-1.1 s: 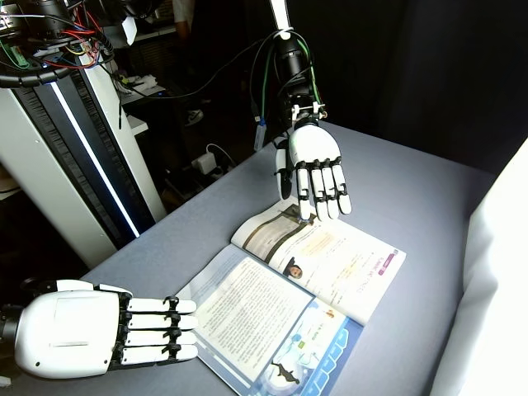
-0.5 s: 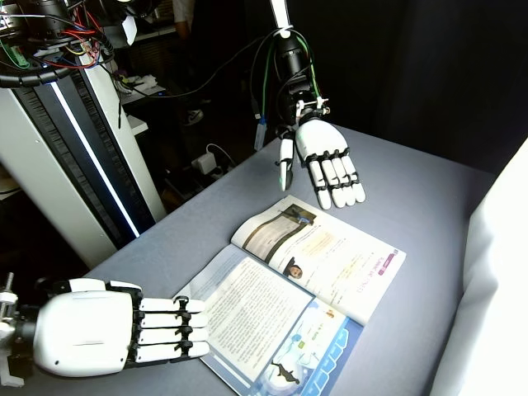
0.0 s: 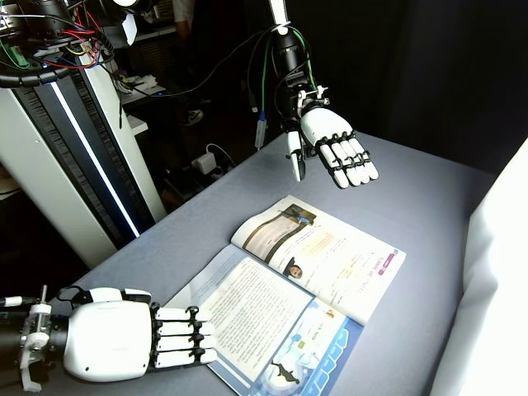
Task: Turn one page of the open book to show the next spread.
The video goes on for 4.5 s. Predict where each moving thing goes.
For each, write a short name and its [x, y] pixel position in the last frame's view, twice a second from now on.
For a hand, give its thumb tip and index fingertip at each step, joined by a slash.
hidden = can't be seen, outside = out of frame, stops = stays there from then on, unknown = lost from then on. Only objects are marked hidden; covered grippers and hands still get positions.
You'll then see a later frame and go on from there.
printed book page: [264, 325] [266, 323] [285, 318] [304, 289] [311, 276] [319, 263] [323, 251] [318, 250] [317, 256] [318, 257]
left white robot hand: [149, 296]/[211, 314] [158, 295]/[218, 314] [174, 288]/[234, 303] [210, 260]/[267, 267] [221, 227]/[279, 225] [233, 195]/[291, 184] [231, 170]/[285, 149] [210, 157]/[259, 127] [179, 189]/[243, 174] [157, 245]/[229, 256]
right white robot hand: [299, 180]/[343, 186] [299, 177]/[344, 181] [298, 174]/[346, 178] [302, 172]/[351, 173] [300, 158]/[352, 154] [299, 145]/[353, 135] [299, 135]/[355, 120] [302, 137]/[359, 116] [296, 146]/[353, 132] [287, 158]/[342, 155]

